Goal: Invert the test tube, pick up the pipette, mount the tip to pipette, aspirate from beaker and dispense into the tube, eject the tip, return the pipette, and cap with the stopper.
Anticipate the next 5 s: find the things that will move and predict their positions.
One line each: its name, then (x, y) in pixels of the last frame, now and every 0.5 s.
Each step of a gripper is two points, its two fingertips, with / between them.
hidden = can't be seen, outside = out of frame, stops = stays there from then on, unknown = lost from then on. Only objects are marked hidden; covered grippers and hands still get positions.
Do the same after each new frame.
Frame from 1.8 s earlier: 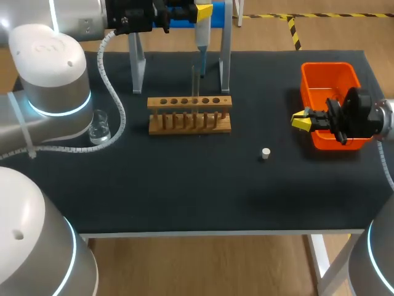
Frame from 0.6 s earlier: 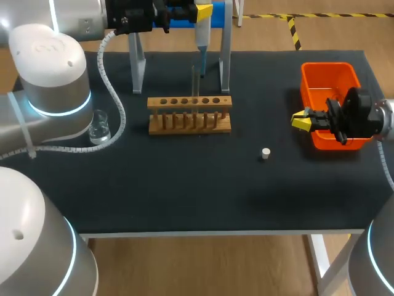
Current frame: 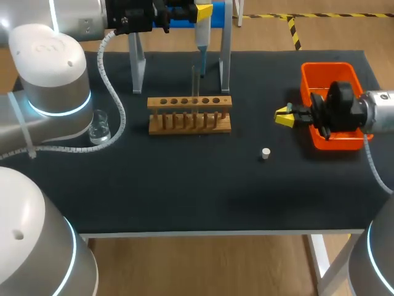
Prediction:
translucent blue pipette tip: (288, 113) (265, 107) (240, 102) (223, 99) (212, 98) (204, 96) (202, 93) (202, 90) (202, 88) stops
robot's right gripper: (274, 118)/(274, 116) (252, 111)/(251, 109) (227, 106)/(226, 104) (210, 103)/(209, 102) (198, 101)/(198, 100) (191, 100)/(191, 99) (189, 97)/(189, 95) (188, 94)/(188, 92) (189, 91)/(188, 89) stops

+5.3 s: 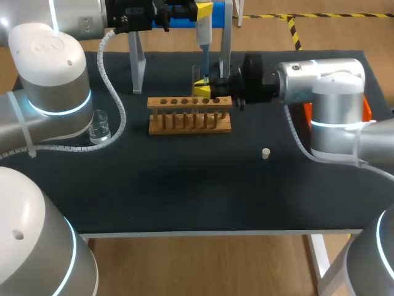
white and blue pipette: (204, 20) (204, 22) (204, 18) (204, 16) (203, 21) (203, 21) (203, 21) (196, 21) (162, 27) (127, 38) (101, 48)
translucent blue pipette tip: (206, 87) (206, 87) (205, 84) (204, 81) (203, 86) (203, 86) (203, 86) (195, 85) (165, 88) (135, 95) (113, 102)
robot's left gripper: outside/(212, 5) (209, 0)/(212, 6) outside/(212, 4) outside (208, 0)/(212, 6) (208, 0)/(212, 6) (208, 0)/(212, 6) (208, 0)/(212, 6) (166, 6)/(170, 12) (113, 21)/(116, 28) (72, 37)/(75, 44)
robot's right gripper: (192, 89)/(192, 88) (193, 90)/(193, 88) (191, 86)/(191, 84) (191, 80)/(191, 79) (200, 98)/(198, 82) (243, 119)/(237, 93) (259, 125)/(254, 98) stops

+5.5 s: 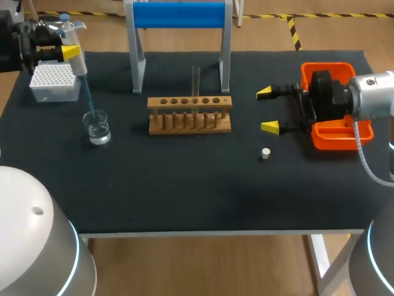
robot's right gripper: (259, 125)/(254, 98) (259, 125)/(254, 98) (259, 125)/(254, 98) (244, 129)/(241, 103) (198, 144)/(200, 115) (163, 151)/(171, 122) (141, 146)/(153, 119) (127, 145)/(141, 119) (122, 145)/(138, 119) stops

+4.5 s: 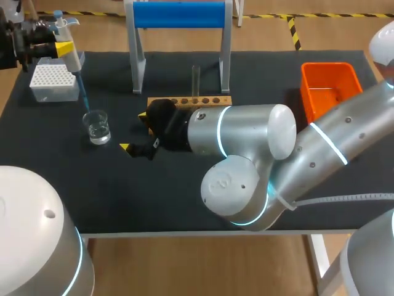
white and blue pipette: (70, 54) (70, 57) (74, 63) (78, 72) (79, 75) (80, 79) (80, 81) stops
translucent blue pipette tip: (87, 105) (86, 107) (89, 110) (93, 116) (94, 119) (95, 122) stops
robot's left gripper: (71, 36)/(73, 43) (71, 40)/(73, 46) (75, 46)/(77, 53) (79, 53)/(80, 60) (80, 59)/(81, 65) (81, 63)/(82, 70) (82, 66)/(83, 72) stops

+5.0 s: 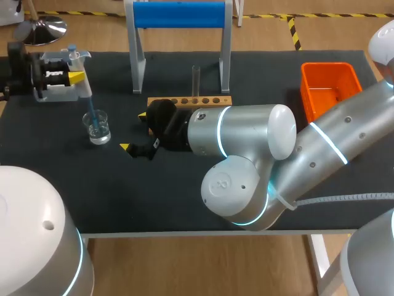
robot's right gripper: (121, 145)/(137, 120) (121, 144)/(137, 119) (116, 131)/(132, 103) (121, 106)/(135, 77) (118, 74)/(121, 65) (103, 45)/(103, 45) (83, 35)/(83, 35) (68, 37)/(68, 37) (60, 39)/(60, 39) (58, 41)/(58, 41) (59, 43)/(59, 43)

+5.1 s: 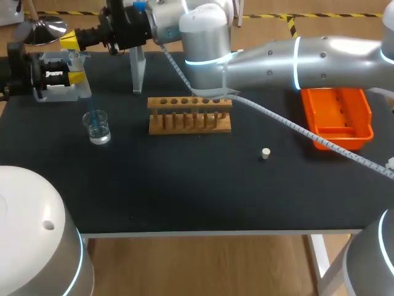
robot's right gripper: (59, 44)/(59, 44) (59, 46)/(59, 46) (61, 50)/(61, 50) (64, 57)/(64, 57) (57, 43)/(57, 40) (89, 29)/(84, 8) (153, 35)/(149, 12) (206, 54)/(203, 31) (214, 73)/(211, 50) (208, 87)/(205, 66) (201, 93)/(198, 72)

